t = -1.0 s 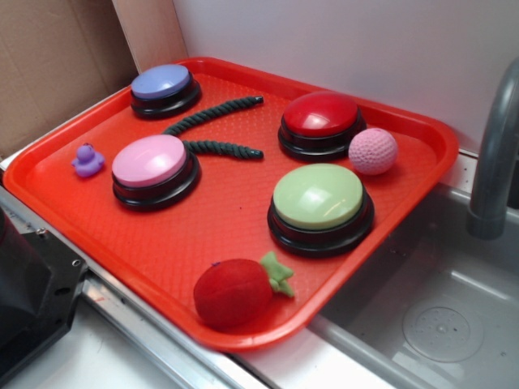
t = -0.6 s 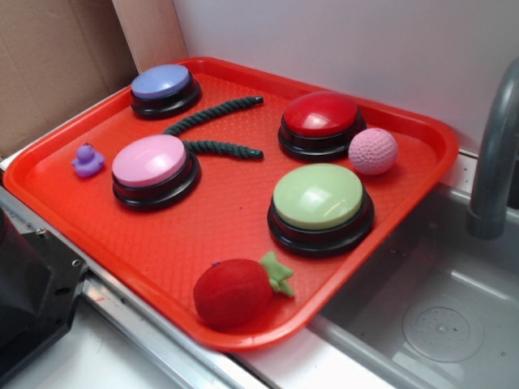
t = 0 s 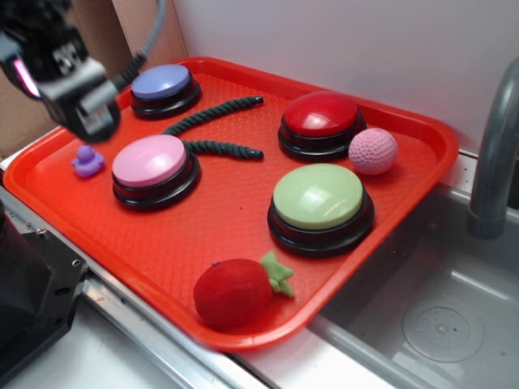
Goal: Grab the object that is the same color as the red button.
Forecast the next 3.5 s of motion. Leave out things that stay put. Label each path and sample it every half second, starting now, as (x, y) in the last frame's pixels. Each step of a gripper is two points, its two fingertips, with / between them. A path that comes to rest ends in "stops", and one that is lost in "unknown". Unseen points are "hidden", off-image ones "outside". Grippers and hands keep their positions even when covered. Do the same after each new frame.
red plush strawberry: (239, 291) (239, 291) (239, 291) (239, 290) (232, 270) (199, 212) (113, 97) (124, 72)
robot's right gripper: (64, 106)/(102, 137) (144, 220)/(173, 259) (181, 236)/(208, 278) (212, 293)/(239, 338) (220, 297)/(242, 333) (188, 220)/(207, 242) (106, 126)/(129, 135) (120, 79)/(144, 87)

